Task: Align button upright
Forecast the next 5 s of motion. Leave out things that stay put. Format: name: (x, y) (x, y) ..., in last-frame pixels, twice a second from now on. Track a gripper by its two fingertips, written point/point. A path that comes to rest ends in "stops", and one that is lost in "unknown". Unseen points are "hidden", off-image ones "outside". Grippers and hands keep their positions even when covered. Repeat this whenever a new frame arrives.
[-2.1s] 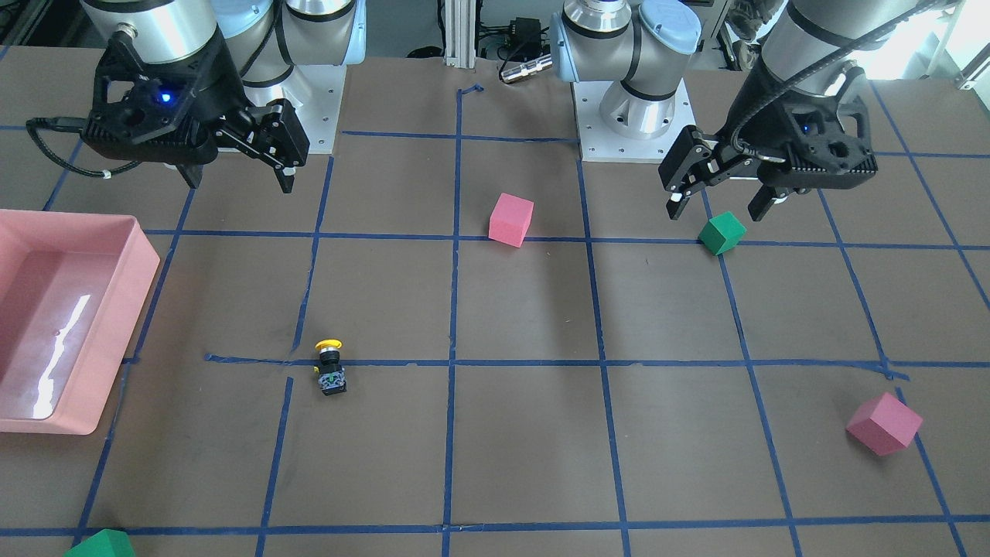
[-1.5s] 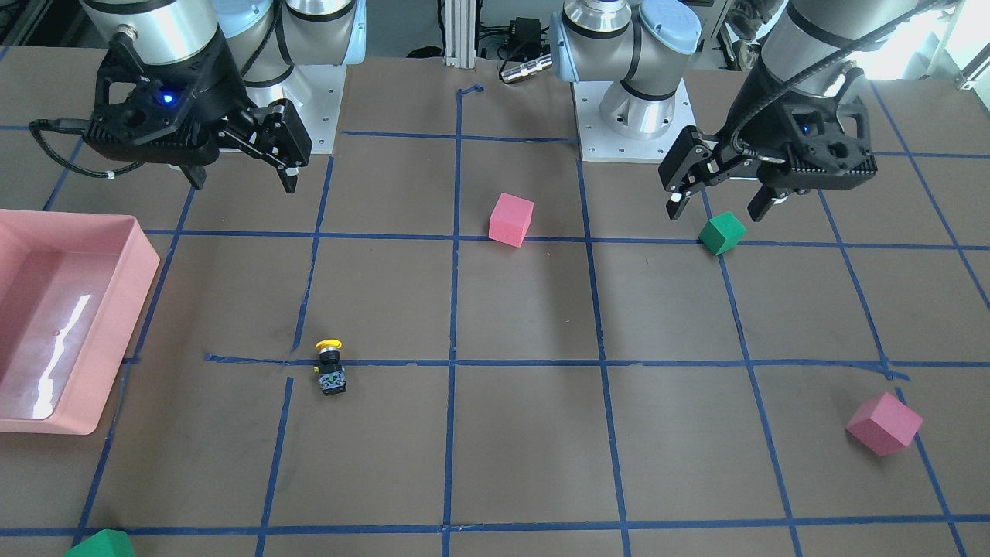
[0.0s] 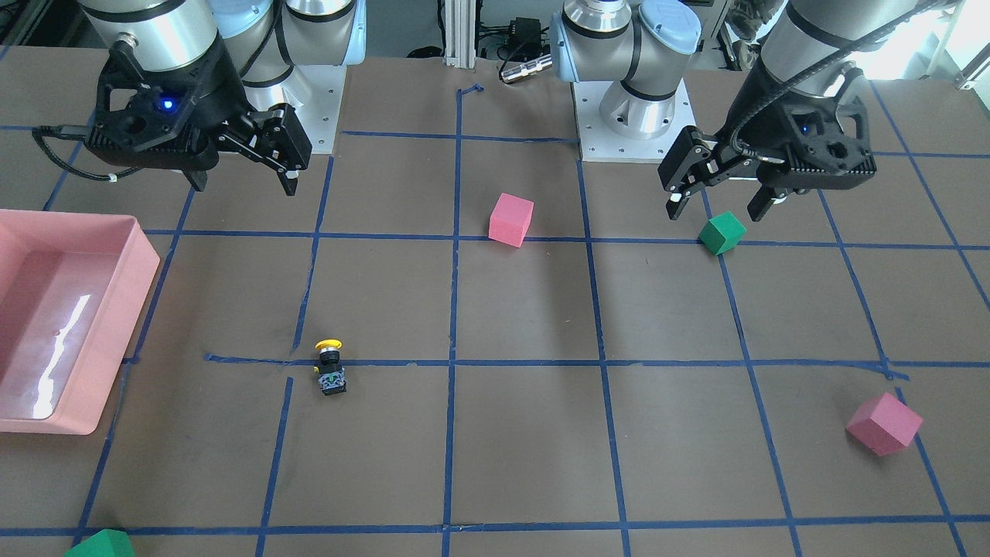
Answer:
robot's right gripper: (290, 188)/(208, 184) (291, 193)/(210, 189) (318, 276)/(243, 274) (345, 353)/(279, 355) (361, 375)/(301, 383) (364, 374)/(309, 382) (364, 380)/(316, 387) (362, 374)/(317, 381) (352, 376)/(325, 380) (333, 379)/(307, 382) (214, 373)/(184, 372)

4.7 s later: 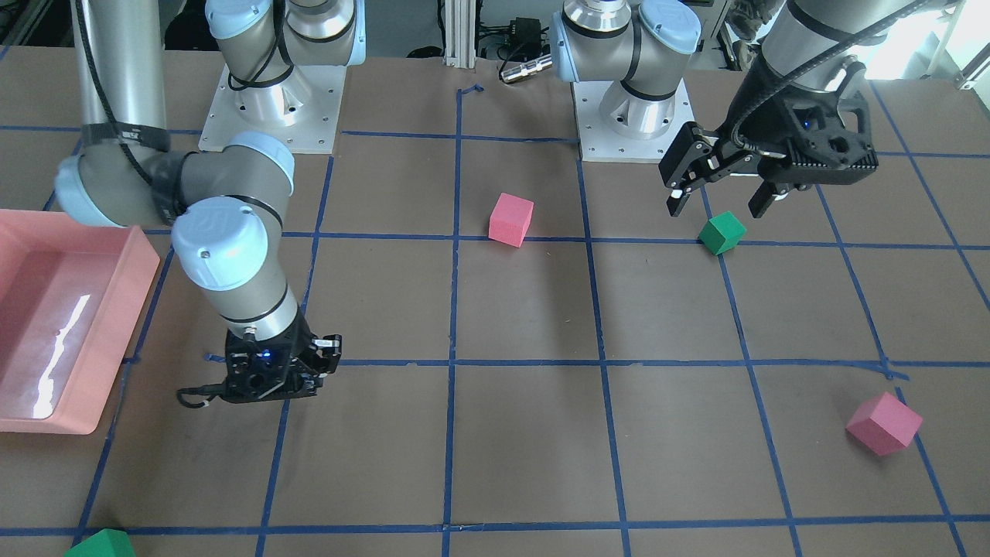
black push button with yellow cap: hidden hidden (85, 334) (60, 327) (35, 321) (20, 319) (25, 323) (35, 329) (44, 335) stops
robot's right gripper: (307, 379)/(279, 382) (177, 367)/(146, 365) (73, 345)/(41, 343) (23, 339)/outside (17, 344)/outside (38, 332)/(11, 331) (45, 343)/(19, 342) (61, 340)/(36, 339) (54, 340)/(27, 340) (46, 319)/outside (85, 285)/(3, 294)

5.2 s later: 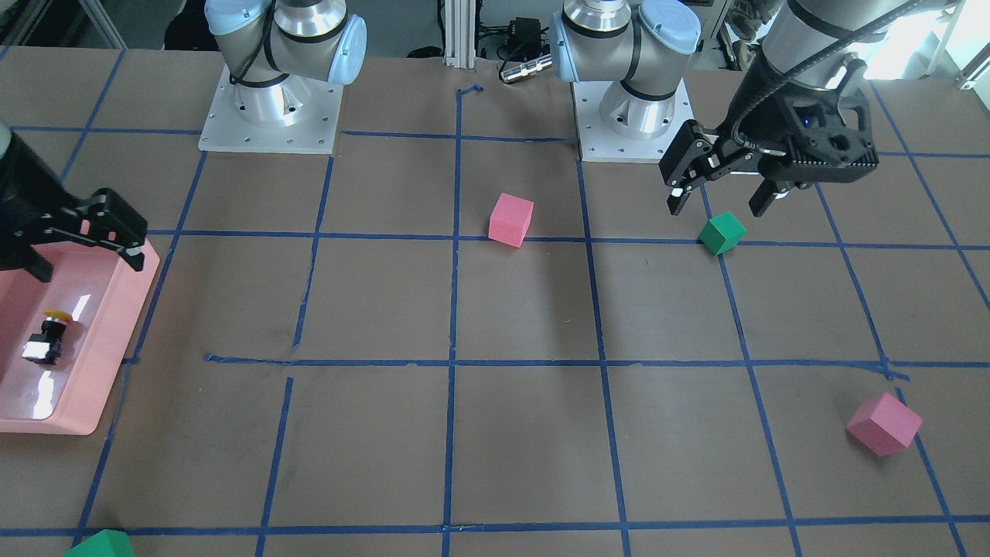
robot's left gripper: (750, 210)/(674, 209) (750, 210)/(674, 209) (750, 210)/(675, 209) (751, 209)/(675, 208) (751, 209)/(675, 208) (751, 209)/(675, 208) (751, 209)/(676, 208) (751, 209)/(676, 208) (752, 208)/(676, 207) (752, 210)/(676, 209) (771, 205)/(694, 208)
robot's right gripper: (142, 264)/(57, 274) (274, 218)/(189, 225) (282, 214)/(198, 218) stops

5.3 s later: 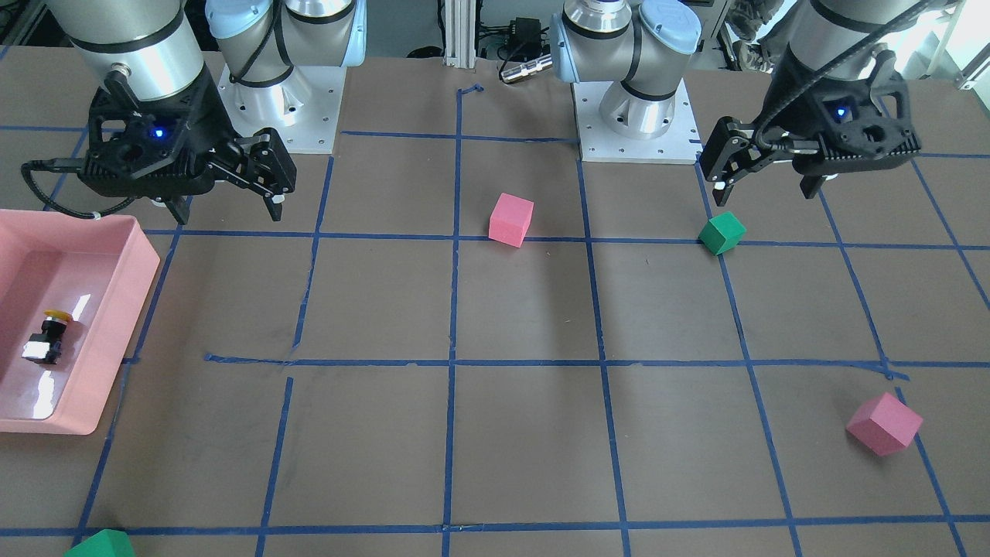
robot's left gripper: (800, 192)/(719, 200) (781, 185)/(701, 188) (766, 179)/(687, 179) (777, 186)/(699, 188) (793, 182)/(715, 186) (788, 162)/(712, 168) (808, 144)/(731, 154) (822, 133)/(743, 146) (823, 138)/(743, 150) (819, 148)/(740, 160) (803, 146)/(724, 154)
robot's right gripper: (276, 214)/(191, 217) (275, 214)/(191, 217) (274, 214)/(189, 217) (274, 213)/(189, 217) (274, 214)/(190, 217) (275, 213)/(190, 217) (275, 214)/(190, 218) (275, 214)/(191, 218) (273, 215)/(188, 218) (188, 235)/(103, 231) (65, 281)/outside

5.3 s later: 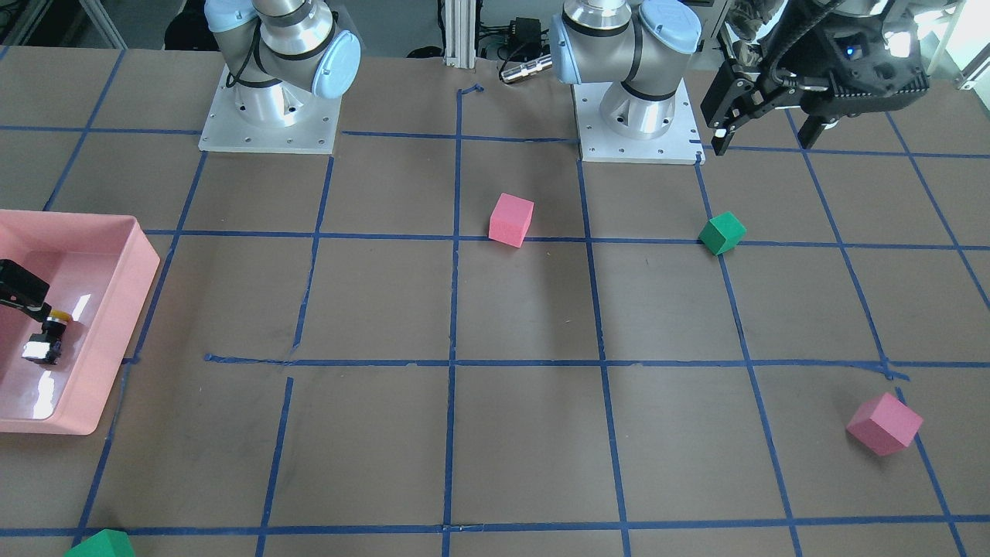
robot's left gripper: (799, 142)/(719, 149) (798, 146)/(719, 154) (793, 149)/(714, 156) (790, 154)/(712, 160) (782, 169)/(705, 174) (745, 225)/(667, 225) (718, 236)/(642, 236) (718, 232)/(641, 232) (721, 229)/(643, 229) stops
robot's right gripper: (45, 317)/outside (59, 331)/outside (65, 340)/(2, 335) (68, 344)/(6, 340) (69, 349)/(7, 345) (70, 352)/(9, 348) (73, 353)/(13, 349) (73, 354)/(14, 349) (77, 350)/(19, 345) (86, 343)/(29, 338) (84, 338)/(29, 332)

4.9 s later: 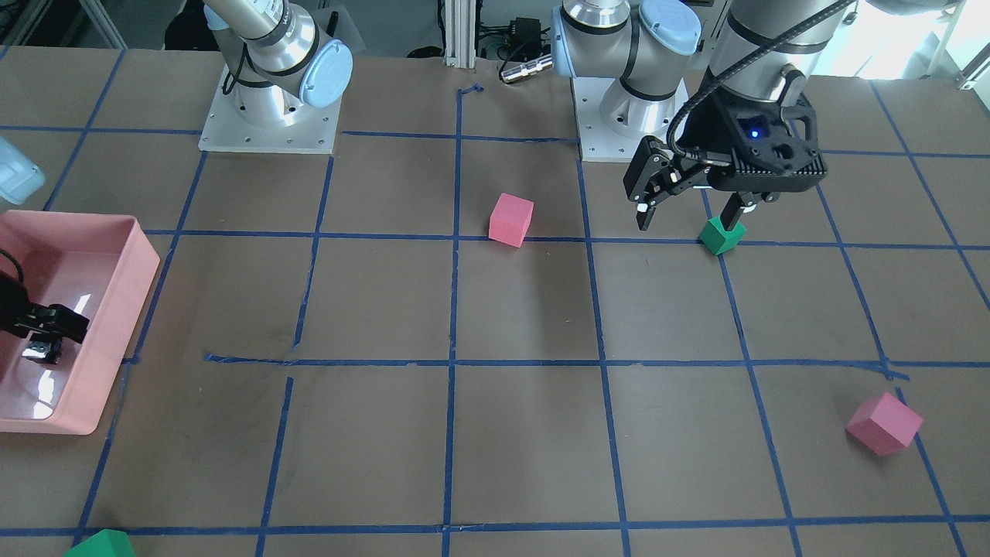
black push button with yellow cap: (48, 337) (48, 337) (48, 337) (48, 337) (48, 337) (43, 335) (31, 327) (33, 321) (111, 326) (189, 331) (234, 334)
robot's right gripper: (85, 339)/(30, 333) (88, 331)/(34, 325) (89, 326)/(36, 320) (87, 329)/(34, 323) (79, 341)/(26, 334) (81, 344)/(35, 339) (64, 343)/(39, 340) (42, 326)/(15, 322) (12, 319)/outside (123, 329)/(85, 331) (348, 352)/(317, 353)

